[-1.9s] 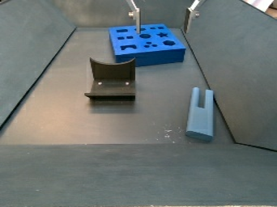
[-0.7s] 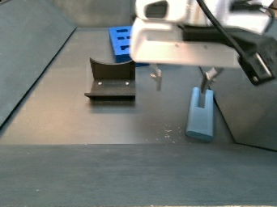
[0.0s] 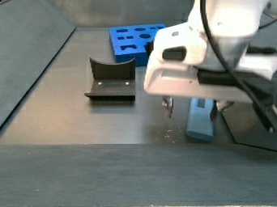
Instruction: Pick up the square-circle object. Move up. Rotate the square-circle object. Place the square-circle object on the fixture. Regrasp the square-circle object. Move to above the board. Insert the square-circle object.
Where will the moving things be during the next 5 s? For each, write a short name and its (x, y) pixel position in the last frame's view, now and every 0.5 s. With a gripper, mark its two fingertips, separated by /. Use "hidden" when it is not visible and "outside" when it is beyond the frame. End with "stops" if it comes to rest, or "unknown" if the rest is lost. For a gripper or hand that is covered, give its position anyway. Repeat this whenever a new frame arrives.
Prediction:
light blue two-pronged square-circle object: (201, 114) (201, 114) (201, 114) (202, 114) (203, 113) (204, 107) (204, 91) (188, 65) (186, 55) (191, 57) (195, 63)
gripper: (171, 114)/(209, 118) (180, 124)/(217, 128) (180, 125)/(218, 129) (191, 125)/(208, 127) (192, 125)/(209, 127) (193, 120)/(210, 122) (190, 101)/(208, 104) (170, 70)/(187, 72) (170, 68)/(186, 72) (172, 67)/(185, 74) (174, 66)/(183, 75)

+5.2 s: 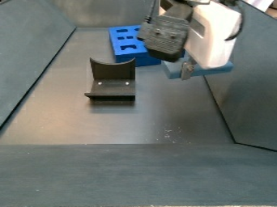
light blue two-pronged square-circle object: (197, 65) (199, 71) (199, 75) (198, 78) (194, 81) (188, 82) (183, 87) (180, 101) (178, 110) (176, 112) (176, 112)
gripper: (174, 65)/(182, 75) (177, 65)/(179, 75) (180, 66)/(176, 75) (182, 67)/(174, 74) (184, 68)/(172, 72) (186, 69)/(170, 71) (186, 72)/(170, 72) (183, 88)/(168, 88) (185, 99)/(160, 100) (190, 89)/(158, 90) (195, 71)/(159, 72)

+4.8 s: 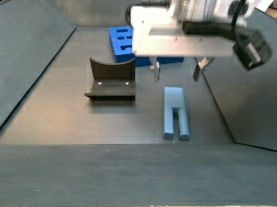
gripper: (193, 78)/(159, 79) (196, 64)/(161, 66) (191, 65)/(163, 74) (186, 62)/(168, 78) (181, 60)/(174, 80) (175, 60)/(181, 81) (170, 60)/(187, 81) (165, 62)/(193, 79) (161, 64)/(195, 76) (160, 67)/(196, 72) (161, 71)/(196, 72)

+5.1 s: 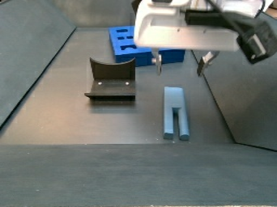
light blue two-pronged square-circle object: (176, 112) (176, 112) (177, 107) (178, 98) (180, 89) (185, 69) (192, 46) (171, 47) (143, 50) (124, 53) (110, 32)
gripper: (161, 73)/(196, 75) (159, 89)/(192, 90) (157, 99)/(188, 100) (166, 94)/(180, 94) (168, 79)/(183, 80) (170, 60)/(187, 61) (175, 36)/(193, 38) (159, 37)/(177, 40) (139, 41)/(156, 43) (122, 44)/(138, 46) (105, 18)/(120, 20)

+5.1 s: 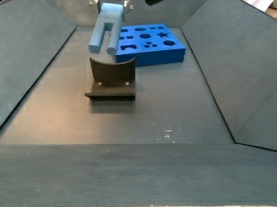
light blue two-pronged square-circle object: (108, 27) (112, 26) (114, 30) (115, 38) (114, 60) (113, 65) stops
gripper: (104, 17)/(119, 19) (105, 14)/(121, 15) (106, 12)/(122, 11) (107, 21)/(122, 21) (108, 47)/(122, 47) (98, 43)/(129, 44) (93, 18)/(127, 19) (103, 12)/(138, 12) (126, 12)/(161, 13) (141, 28)/(172, 32) (143, 42)/(169, 48)

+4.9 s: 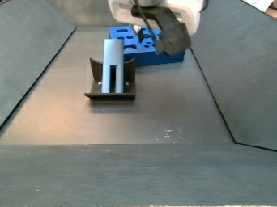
gripper: (142, 41)/(169, 48) (144, 44)/(167, 51) (146, 47)/(163, 50) (149, 49)/(159, 45) (154, 53)/(155, 41) (156, 54)/(156, 41) (155, 54)/(157, 41) (146, 52)/(148, 40) (136, 53)/(136, 40) (128, 53)/(126, 41) (122, 53)/(119, 41)

